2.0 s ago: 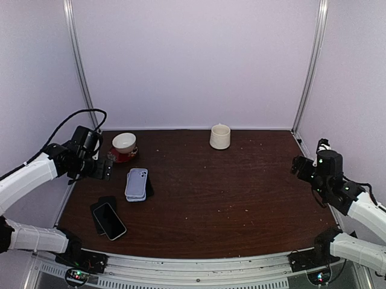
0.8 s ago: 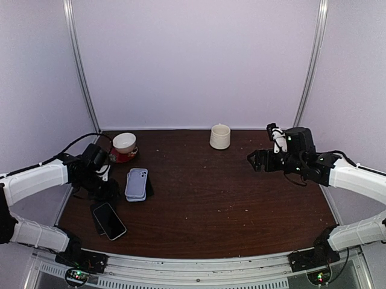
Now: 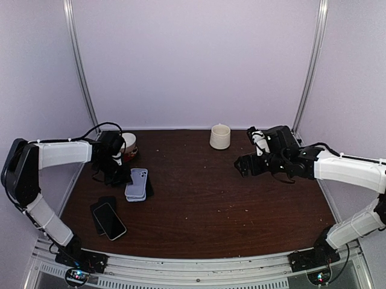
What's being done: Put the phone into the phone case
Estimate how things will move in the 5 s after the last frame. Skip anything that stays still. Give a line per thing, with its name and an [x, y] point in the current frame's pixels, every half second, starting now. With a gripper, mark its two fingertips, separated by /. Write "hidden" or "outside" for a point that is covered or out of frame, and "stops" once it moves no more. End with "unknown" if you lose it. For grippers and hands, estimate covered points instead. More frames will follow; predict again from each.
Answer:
lavender phone case: [136, 183] [138, 181] [149, 152] [154, 143] [158, 143] [212, 187] [227, 200] [231, 204] stops
robot's left gripper: [125, 185]/[132, 183] [129, 186]/[129, 186] [138, 156]/[138, 156] [143, 148]/[143, 148] [143, 149]/[150, 149] [121, 170]/[144, 174] [105, 188]/[129, 188] [90, 220]/[113, 212] [98, 222]/[120, 212] [101, 227]/[123, 216] [96, 232]/[117, 219]
robot's right gripper: [235, 164]/[255, 158] [234, 166]/[255, 158] [186, 152]/[207, 145] [156, 147]/[166, 147] [168, 146]/[168, 146] [223, 182]/[223, 182] [236, 204]/[243, 206] [238, 191]/[260, 191] [242, 200]/[263, 196] [243, 200]/[264, 196] [244, 202]/[265, 197]

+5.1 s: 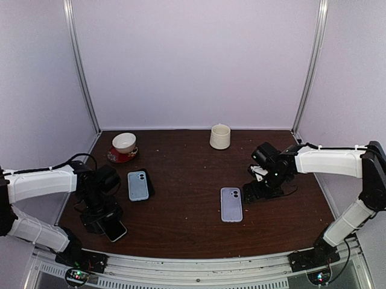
black phone with silver rim: [110, 223] [114, 222] [119, 221] [122, 221] [143, 217] [159, 219] [160, 219] [165, 218] [198, 214] stops
robot's left gripper: [96, 232]/[117, 219] [101, 230]/[122, 218] [103, 226]/[124, 214] [107, 221]/[127, 210] [130, 215]/[148, 206] [151, 208]/[168, 201] [134, 211]/[140, 213] [147, 226]/[150, 228] [194, 217]/[197, 219] [126, 155]/[147, 157] [116, 162]/[138, 165]
robot's right gripper: [244, 202]/[265, 198] [245, 203]/[267, 198] [246, 203]/[267, 198] [221, 197]/[242, 187] [201, 202]/[221, 190] [212, 194]/[234, 183] [213, 195]/[235, 184] [216, 194]/[238, 183] [234, 180]/[259, 171] [191, 194]/[214, 182] [185, 215]/[207, 203]

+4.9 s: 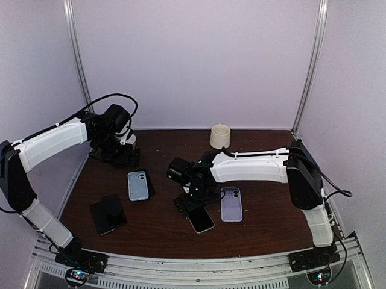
black phone with silver rim: [198, 214] [198, 214] [198, 214] [201, 210] [213, 194] [225, 192] [228, 197] [230, 200] [230, 203] stops
robot's right gripper: [184, 213]/[206, 202] [188, 220]/[209, 208] [188, 220]/[207, 211] [190, 219]/[207, 210] [197, 189]/[215, 183] [218, 192]/[237, 190] [220, 195]/[239, 194] [222, 200]/[241, 199] [220, 204]/[239, 203] [221, 204]/[240, 203] [219, 205]/[244, 202]

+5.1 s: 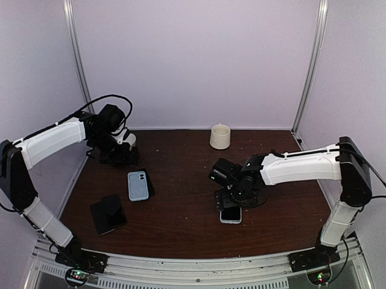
lavender phone case: [230, 206] [230, 206] [230, 206] [230, 206] [230, 206] [230, 206] [230, 206] [235, 206] stops
black phone with silver rim: [230, 204] [230, 204] [230, 205] [230, 205] [230, 205] [230, 205] [230, 205] [235, 205] stops
robot's right gripper: [221, 205]/[244, 201] [236, 215]/[240, 215] [237, 219]/[239, 218] [234, 211]/[236, 210] [222, 218]/[224, 218] [210, 204]/[234, 197] [212, 207]/[235, 195] [231, 214]/[252, 199] [230, 208]/[253, 205] [228, 211]/[251, 206] [229, 211]/[246, 207]

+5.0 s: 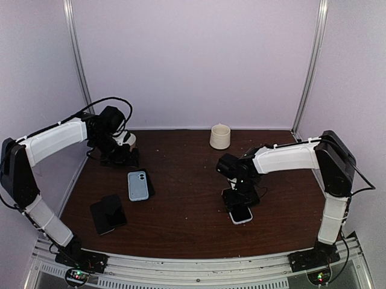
lavender phone case: [237, 206] [227, 206] [191, 173] [177, 161] [176, 163] [180, 187] [183, 206] [181, 210] [182, 210] [183, 205] [183, 196]
black phone with silver rim: [237, 205] [227, 205] [191, 173] [177, 161] [176, 163] [180, 187] [183, 207] [181, 211] [182, 211] [183, 206] [183, 198]
robot's left gripper: [117, 166]/[138, 166] [117, 166]/[138, 166] [147, 157]/[156, 153] [159, 151]/[164, 153] [162, 155]/[163, 156] [168, 170]/[170, 172] [178, 199]/[179, 203] [173, 206]/[174, 210] [174, 204]/[174, 208] [175, 203]/[175, 207] [178, 186]/[179, 197]
robot's right gripper: [229, 211]/[247, 207] [220, 212]/[236, 206] [184, 181]/[201, 171] [169, 172]/[186, 159] [168, 174]/[185, 161] [172, 187]/[191, 168] [199, 196]/[205, 178] [193, 209]/[195, 189] [187, 210]/[188, 196] [187, 205]/[188, 201] [191, 191]/[191, 186]

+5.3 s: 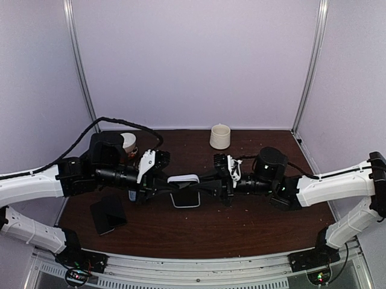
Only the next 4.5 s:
lavender phone case: [184, 191] [183, 193] [182, 195] [181, 196] [181, 197] [182, 197] [181, 195] [180, 193] [189, 188] [227, 178]
black phone with silver rim: [184, 192] [183, 194] [182, 196] [181, 197] [181, 199] [182, 198] [181, 196] [180, 194] [189, 188] [227, 178]
robot's left gripper: [177, 185]/[177, 187] [175, 190]/[176, 193] [175, 191]/[175, 194] [175, 191]/[175, 194] [175, 184]/[176, 194] [176, 188]/[176, 191] [172, 185]/[173, 187] [172, 183]/[172, 186] [172, 178]/[173, 185] [160, 152]/[171, 173]
robot's right gripper: [190, 184]/[191, 180] [195, 190]/[196, 174] [189, 190]/[189, 179] [188, 187]/[188, 185] [188, 189]/[188, 187] [189, 188]/[189, 186] [190, 197]/[191, 182] [187, 195]/[187, 188] [188, 191]/[188, 189] [230, 165]/[231, 165]

